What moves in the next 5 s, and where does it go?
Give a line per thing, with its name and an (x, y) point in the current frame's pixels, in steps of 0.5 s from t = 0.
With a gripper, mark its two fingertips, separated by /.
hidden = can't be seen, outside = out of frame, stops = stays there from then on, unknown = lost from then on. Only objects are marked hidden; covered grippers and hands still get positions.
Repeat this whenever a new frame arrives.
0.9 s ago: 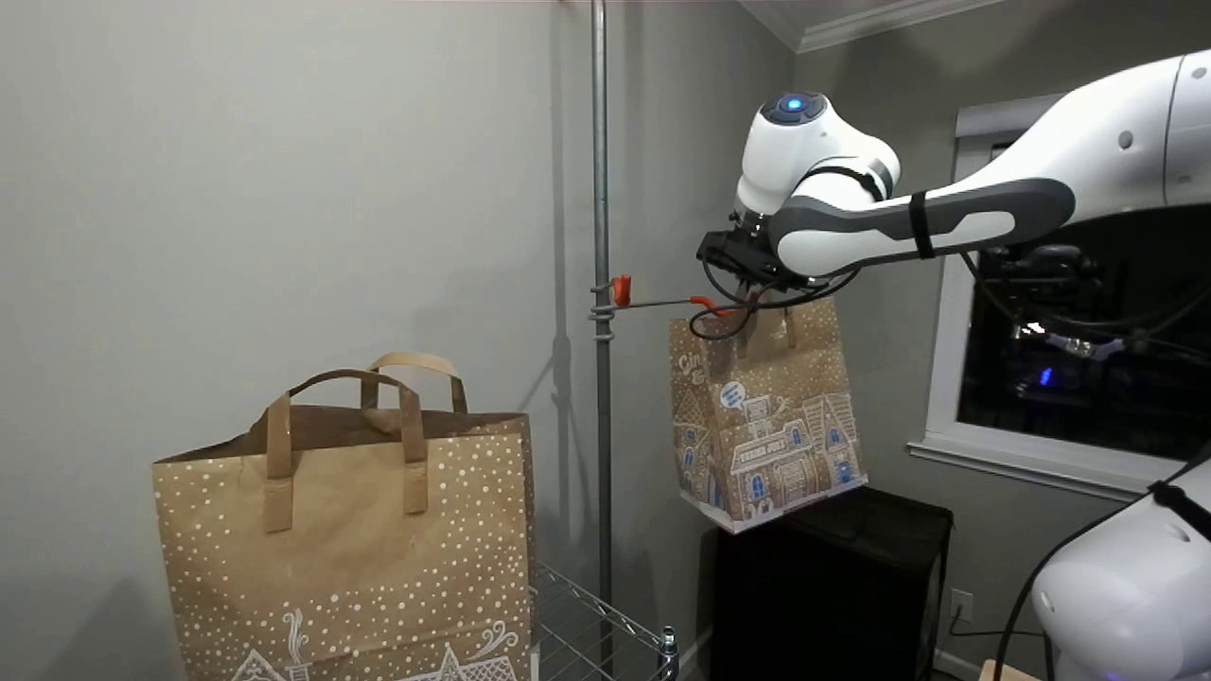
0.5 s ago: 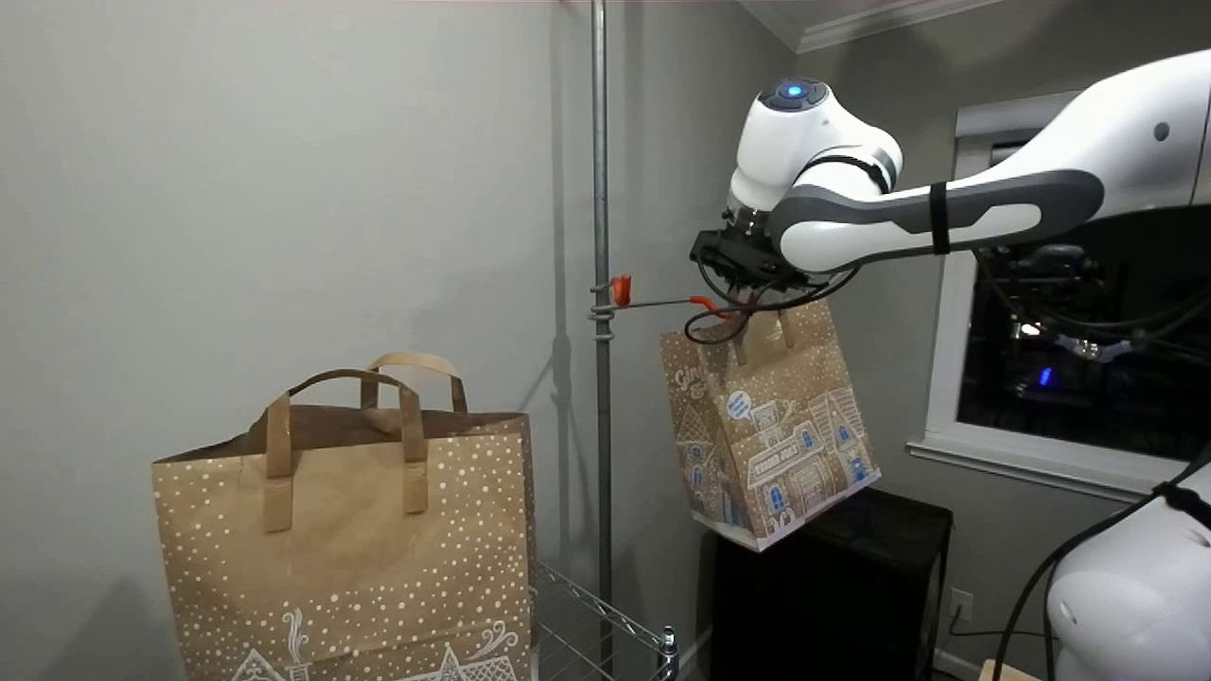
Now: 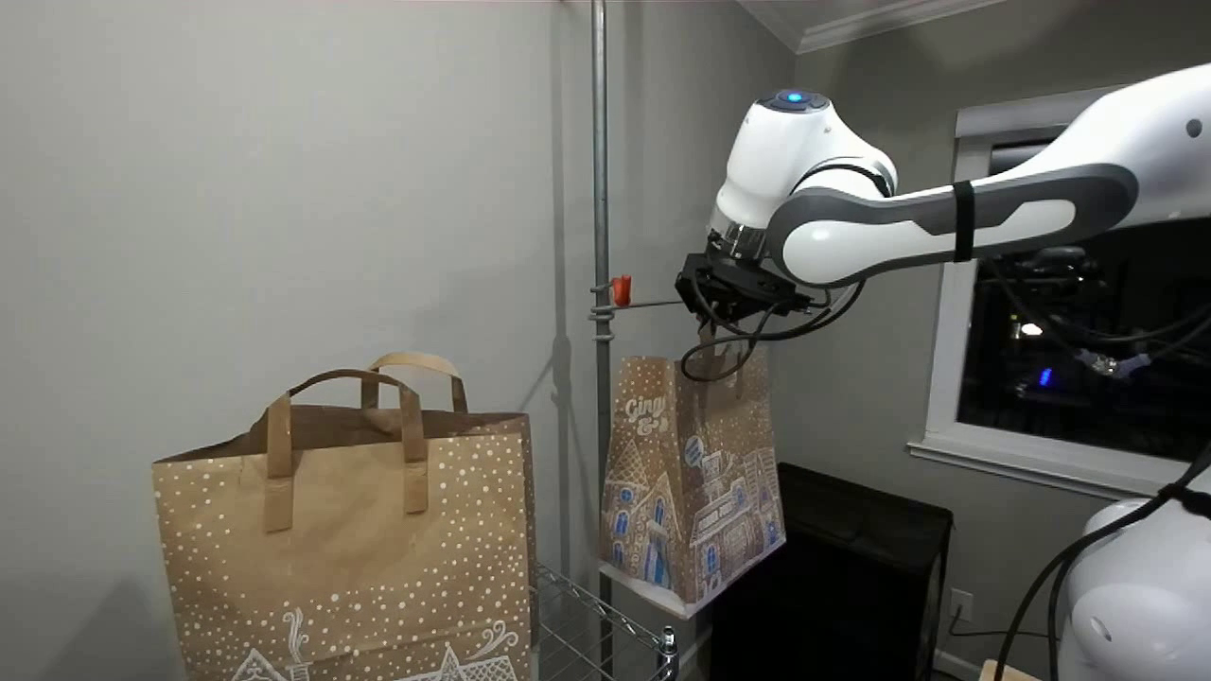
gingerbread-print paper bag with blue windows: (693, 471) (685, 496) (651, 491) (622, 492) (610, 512) (603, 530) (593, 530) (562, 522) (542, 513) (548, 516) (560, 526)
brown paper bag with white dots: (348, 564) (348, 564) (348, 564) (348, 564) (348, 564) (348, 564) (345, 564) (318, 566) (291, 569) stops
gripper: (705, 330)/(704, 330) (686, 351)/(684, 351) (641, 326)/(639, 325) (606, 317)/(604, 316) (585, 341)/(583, 340) (570, 363)/(569, 362) (553, 362)/(552, 362) (518, 362)/(517, 362) (510, 350)/(509, 350) (518, 346)/(516, 345) (529, 344)/(511, 339)

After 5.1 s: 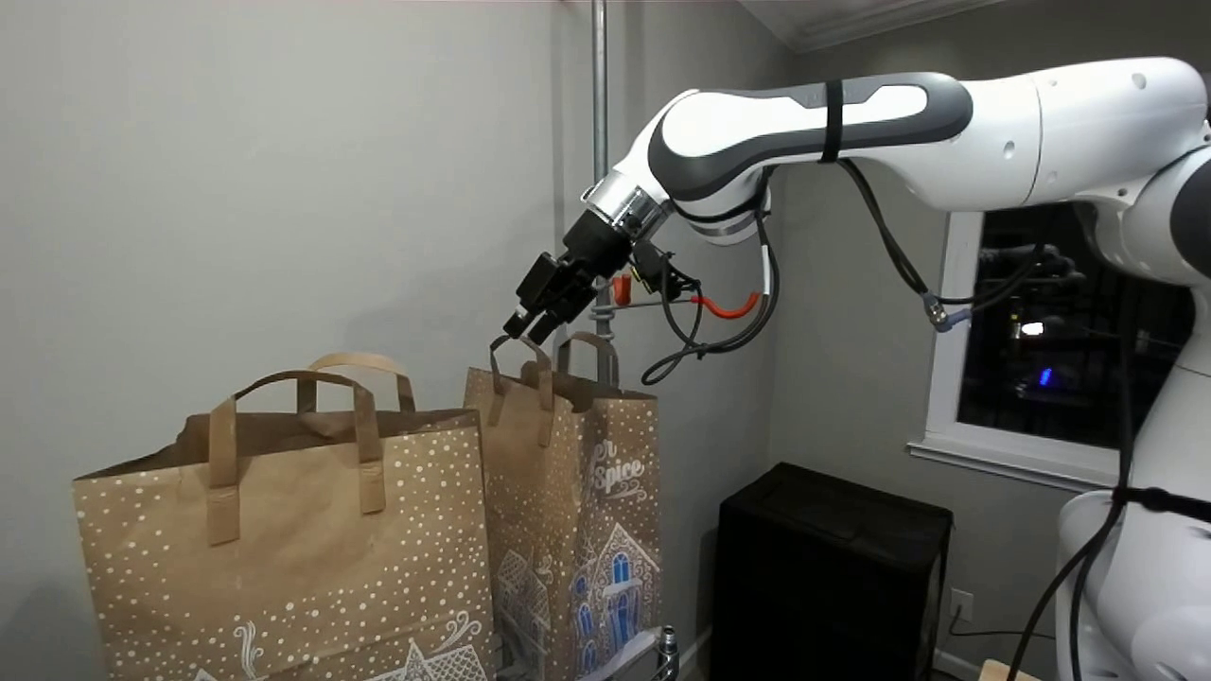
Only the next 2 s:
gripper: (532, 342)/(511, 336) (566, 316)/(532, 313) (606, 295)/(568, 296) (659, 298)/(613, 300) (679, 300)/(632, 300)

